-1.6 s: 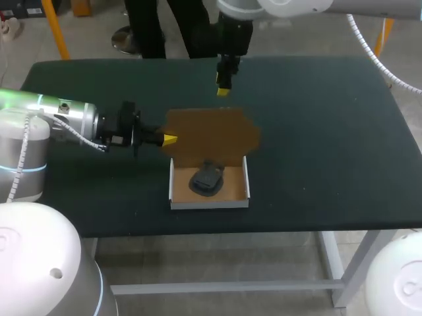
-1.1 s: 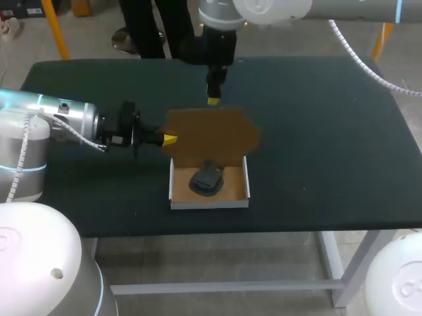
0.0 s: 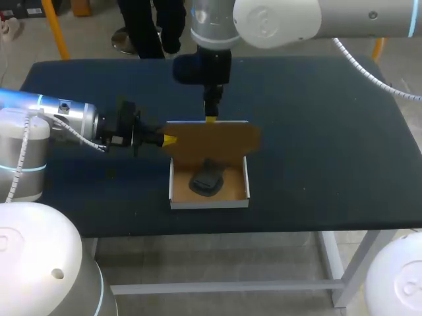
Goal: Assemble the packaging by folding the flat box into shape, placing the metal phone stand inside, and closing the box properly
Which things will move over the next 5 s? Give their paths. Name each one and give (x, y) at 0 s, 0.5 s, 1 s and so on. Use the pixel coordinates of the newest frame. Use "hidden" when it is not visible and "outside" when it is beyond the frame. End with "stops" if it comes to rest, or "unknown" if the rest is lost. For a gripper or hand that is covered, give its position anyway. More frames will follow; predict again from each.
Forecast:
white cardboard box: (210, 163) (210, 163) (210, 163) (210, 162) (210, 162) (210, 162) (210, 162) (210, 162) (210, 166) (210, 170) (210, 173)
robot's left gripper: (171, 137) (171, 137) (171, 137) (171, 137) (171, 137) (171, 137) (171, 137) (171, 137) (170, 142) (169, 148) (172, 150)
robot's right gripper: (210, 112) (210, 118) (209, 120) (208, 122) (207, 121) (210, 104) (223, 92) (221, 92) (227, 96) (237, 98) (236, 101)

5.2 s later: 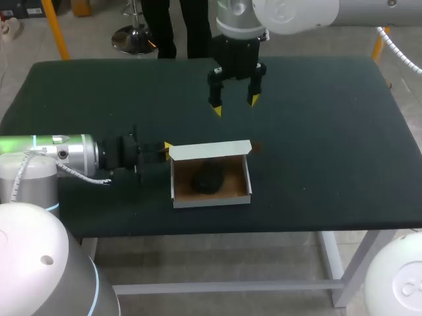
robot's left gripper: (172, 151) (172, 154) (171, 157) (172, 159) (173, 162) (173, 165) (174, 166) (173, 166) (171, 166) (157, 168) (141, 164)
robot's right gripper: (237, 105) (242, 120) (247, 124) (250, 135) (251, 146) (252, 153) (252, 157) (252, 159) stops

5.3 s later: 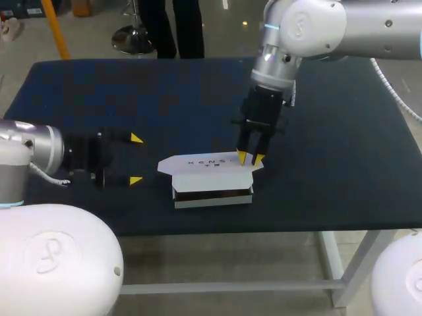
robot's left gripper: (135, 160) (138, 151) (152, 138) (162, 133) (161, 128) (163, 130) (166, 139) (166, 139) (167, 150) (170, 159) (172, 165)

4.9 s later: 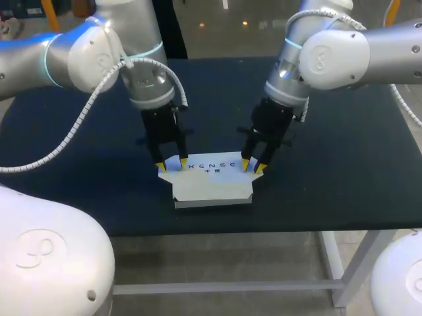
robot's left gripper: (172, 164) (171, 168) (173, 172) (175, 173) (173, 175) stops
robot's right gripper: (253, 168) (254, 169) (254, 170) (255, 171) (254, 174) (254, 176) (253, 177) (252, 176) (250, 177) stops

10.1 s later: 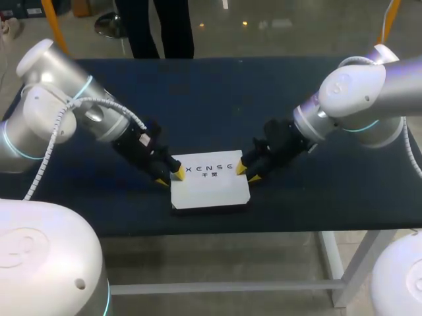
white cardboard box: (210, 180) (209, 179) (209, 178) (208, 178) (208, 177) (207, 176) (207, 176) (206, 174) stops
robot's left gripper: (173, 177) (172, 177) (172, 176) (172, 173) (172, 170) (171, 169) (171, 167) (171, 165) (171, 164) (171, 162) (170, 159)
robot's right gripper: (246, 174) (246, 174) (246, 174) (245, 170) (245, 168) (244, 166) (243, 163) (242, 161) (242, 160) (242, 159) (242, 156)

